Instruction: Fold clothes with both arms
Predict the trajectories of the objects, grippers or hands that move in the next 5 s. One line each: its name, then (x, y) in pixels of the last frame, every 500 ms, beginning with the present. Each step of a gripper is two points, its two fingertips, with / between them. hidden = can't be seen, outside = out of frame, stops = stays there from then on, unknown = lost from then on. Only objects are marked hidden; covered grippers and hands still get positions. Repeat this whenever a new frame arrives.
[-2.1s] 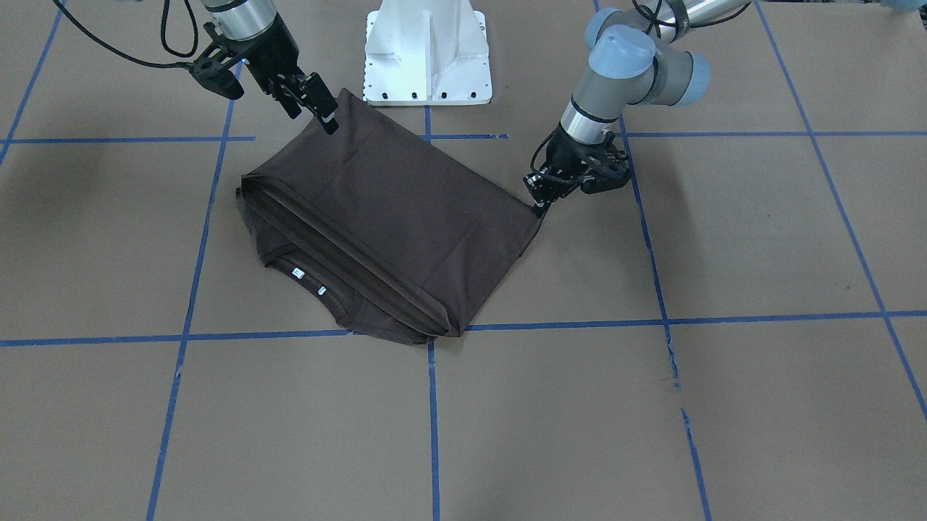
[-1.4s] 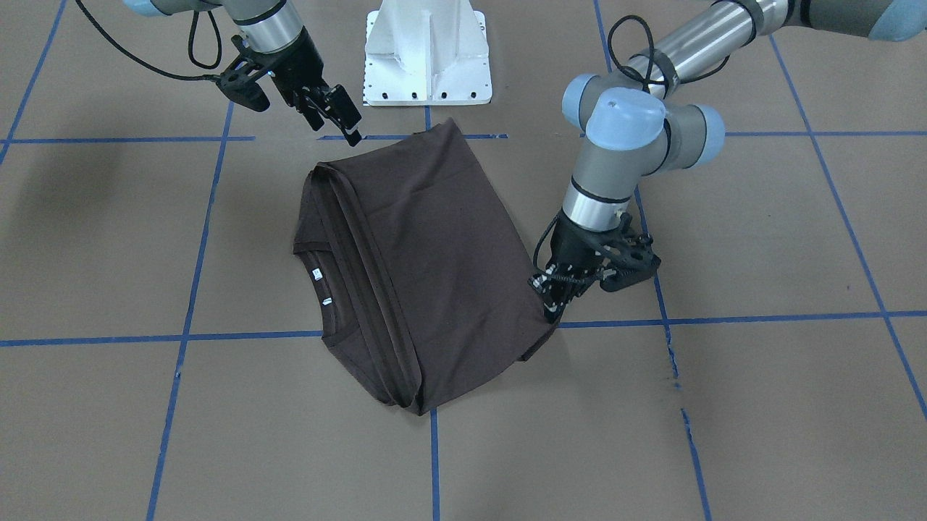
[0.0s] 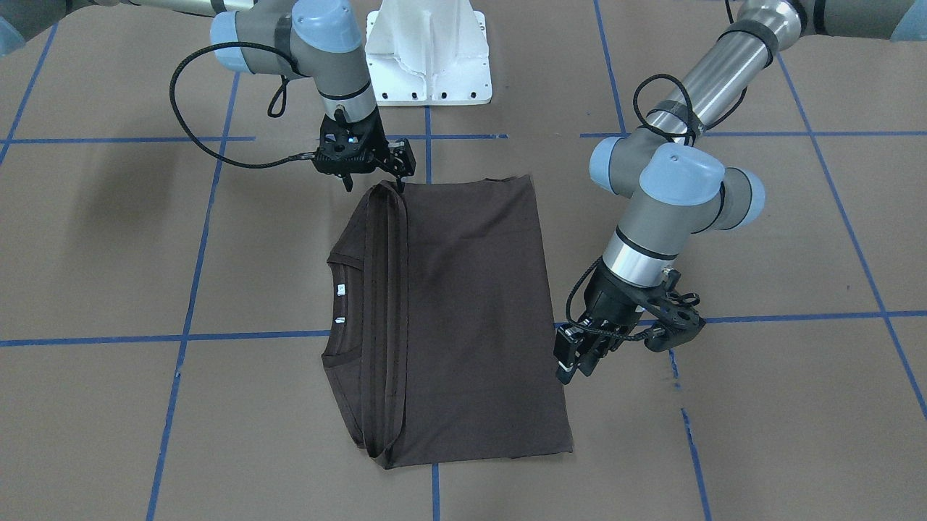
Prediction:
robot's left gripper: (582, 376)/(561, 383) (580, 372)/(560, 380) (578, 370)/(559, 377) (578, 368)/(559, 376) (574, 363)/(554, 370) (573, 346)/(552, 351) stops
robot's right gripper: (400, 190)/(353, 190) (412, 197)/(364, 203) (403, 196)/(357, 203) (360, 197)/(313, 206) (340, 181)/(291, 189) (371, 188)/(329, 179) (384, 202)/(365, 190) (380, 204)/(366, 194) (376, 204)/(362, 194) (382, 203)/(364, 191) (388, 203)/(366, 188)

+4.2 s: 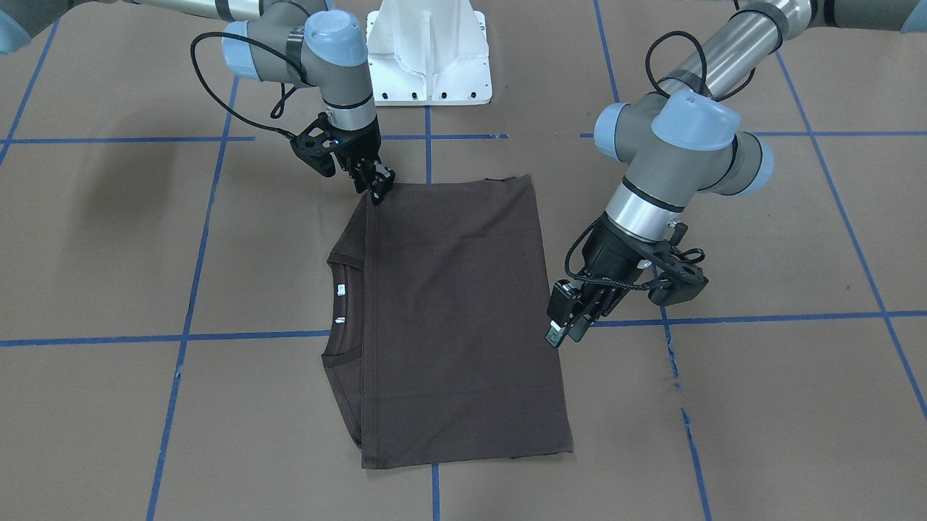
robot's left gripper: (571, 341)/(551, 346) (571, 341)/(551, 346) (573, 340)/(553, 345) (573, 340)/(553, 345) (573, 340)/(553, 345) (572, 339)/(552, 344) (541, 272)/(521, 277) (526, 188)/(507, 193) (521, 177)/(502, 183) (527, 178)/(508, 185) (525, 178)/(510, 184)

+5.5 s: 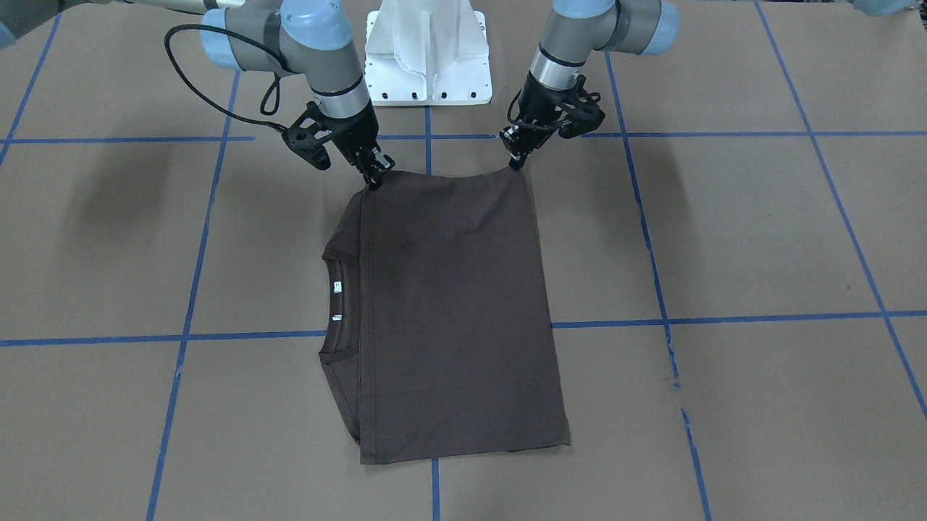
dark brown T-shirt: (448, 317) (443, 299) (439, 282) (435, 264) (435, 271) (435, 280) stops
robot's left gripper: (514, 172)/(513, 172) (506, 116)/(505, 116) (495, 100)/(495, 100) (512, 165)/(511, 165) (533, 248)/(531, 248) (583, 342)/(561, 347) (614, 312)/(564, 316) (745, 293)/(691, 285) outside/(866, 243) outside/(926, 244) outside/(924, 246)
robot's right gripper: (375, 188)/(373, 187) (357, 144)/(355, 143) (349, 150)/(347, 149) (362, 216)/(360, 215) (379, 281)/(377, 280) (391, 371)/(376, 357) (332, 396)/(294, 365) (139, 379)/(93, 362) outside outside outside

